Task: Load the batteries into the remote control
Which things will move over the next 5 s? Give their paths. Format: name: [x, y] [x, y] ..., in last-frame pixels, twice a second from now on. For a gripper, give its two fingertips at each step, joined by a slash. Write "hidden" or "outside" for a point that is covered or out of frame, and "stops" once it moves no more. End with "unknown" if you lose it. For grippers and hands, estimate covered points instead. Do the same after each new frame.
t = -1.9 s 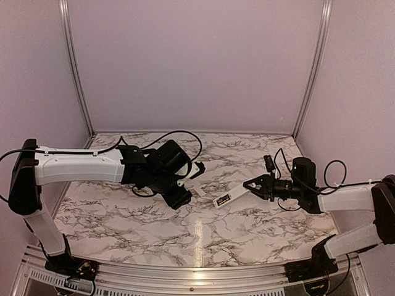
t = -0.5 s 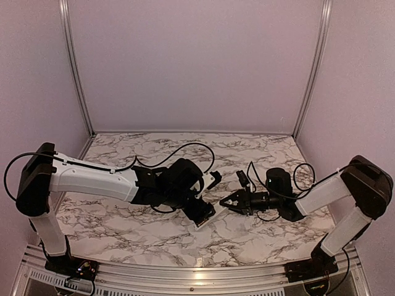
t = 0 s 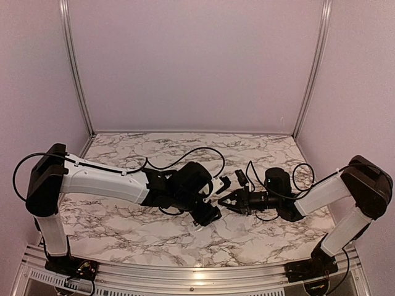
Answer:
white remote control: [211, 215] [210, 216] [191, 227] [186, 231] stops
robot's left gripper: [209, 204]/[220, 217] [210, 208]/[216, 216] [192, 221]/[197, 229] [186, 225]/[191, 237] [178, 187]/[195, 208] [146, 173]/[169, 180] [141, 177]/[165, 184] [141, 176]/[164, 184] [139, 177]/[162, 185] stops
robot's right gripper: [219, 202]/[220, 203] [218, 201]/[220, 205] [229, 187]/[234, 192] [240, 180]/[248, 183] [241, 161]/[254, 163] [214, 180]/[225, 176] [203, 196]/[212, 191] [201, 198]/[209, 192] [199, 197]/[205, 193] stops

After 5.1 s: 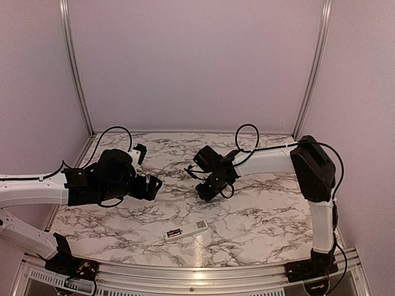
robot's left gripper: [137, 176]/[161, 183] [138, 176]/[161, 179] [161, 185]/[176, 183] [176, 190]/[186, 186] [156, 167]/[171, 161] [154, 166]/[171, 167] [157, 168]/[172, 172] [149, 182]/[158, 185] [139, 182]/[150, 186] [146, 183]/[154, 185] [148, 187]/[152, 188]
robot's right gripper: [202, 198]/[206, 195] [204, 196]/[208, 193] [198, 193]/[202, 190] [193, 195]/[194, 194] [191, 193]/[198, 189] [199, 185]/[211, 179] [201, 188]/[213, 182] [202, 189]/[214, 182] stops

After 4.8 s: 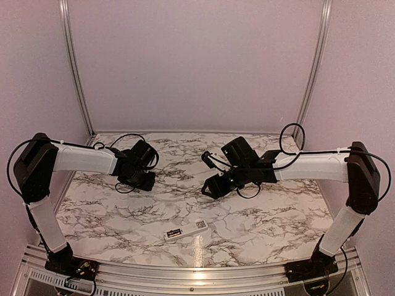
white battery cover: hidden hidden hidden hidden hidden [184, 197] [183, 213] [183, 221] [182, 228] hidden [181, 220]
robot's left gripper: [144, 184]/[150, 185] [152, 192]/[155, 193] [156, 192]/[156, 193] [161, 189]/[161, 189] [175, 188]/[175, 188] [182, 194]/[182, 194] [180, 213]/[180, 213] [179, 224]/[179, 224] [180, 230]/[180, 230] [185, 226]/[179, 232] [171, 183]/[172, 199]
robot's right gripper: [203, 192]/[214, 185] [203, 191]/[214, 185] [203, 191]/[214, 185] [206, 192]/[216, 187] [214, 195]/[223, 189] [212, 196]/[216, 180] [201, 218]/[200, 196] [191, 233]/[188, 211] [185, 234]/[182, 217] [182, 234]/[182, 234] [185, 221]/[185, 221]

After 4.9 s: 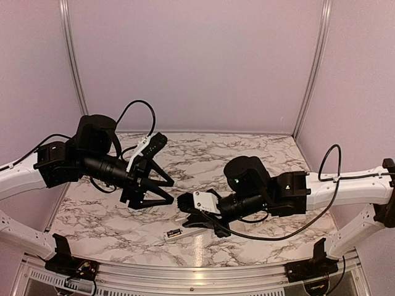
white remote control: [186, 231] [186, 231] [186, 231] [186, 231] [186, 231] [186, 231] [185, 231] [187, 224] [190, 218] stops
white battery cover: [181, 220] [180, 220] [182, 221] [181, 214] [157, 190] [138, 177] [136, 182] [142, 188] [151, 194] [167, 210] [172, 208]
robot's left gripper: [173, 184]/[173, 201] [173, 197]/[176, 206] [180, 213]/[181, 220] [180, 216]/[181, 216] [148, 183]/[148, 183] [128, 175]/[128, 174] [129, 181]/[129, 181] [136, 188]/[136, 188] [145, 191]/[145, 191] [161, 206]/[161, 206] [166, 204]/[166, 204]
robot's right gripper: [184, 225]/[184, 225] [183, 223]/[183, 223] [181, 225]/[181, 225] [188, 224]/[187, 204] [191, 221]/[197, 195] [181, 235]/[182, 212] [183, 237]/[184, 221] [188, 226]/[192, 215] [188, 225]/[195, 210] [189, 219]/[195, 201] [185, 219]/[188, 202]

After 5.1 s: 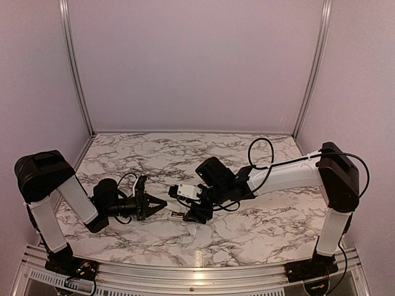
white battery cover: [173, 207] [175, 206] [176, 208] [176, 209] [176, 210] [177, 212] stops
robot's left gripper: [166, 204]/[166, 204] [168, 202]/[168, 202] [169, 205]/[169, 205] [170, 205]/[170, 205] [170, 207]/[170, 207] [172, 208]/[172, 208] [169, 212]/[171, 211] [164, 208]/[168, 206] [163, 211]/[168, 209] stops
robot's right gripper: [185, 219]/[188, 202] [183, 221]/[186, 205] [181, 220]/[183, 206] [178, 220]/[180, 207] [177, 220]/[179, 209] [177, 220]/[179, 209] [178, 220]/[179, 212] [178, 220]/[179, 212] [178, 223]/[179, 210] [176, 215]/[178, 203] [177, 210]/[178, 204]

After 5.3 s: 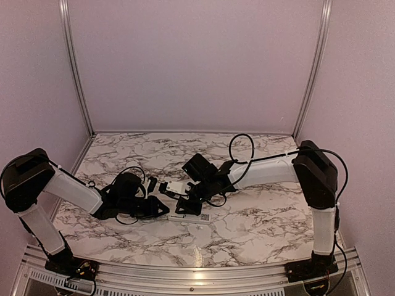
robot's right gripper: [178, 212]/[179, 207] [179, 212]/[179, 209] [179, 212]/[179, 211] [180, 212]/[180, 212] [182, 213]/[182, 213] [184, 216]/[184, 212] [190, 214]/[193, 204] [192, 225]/[196, 211] [194, 226]/[196, 218] stops

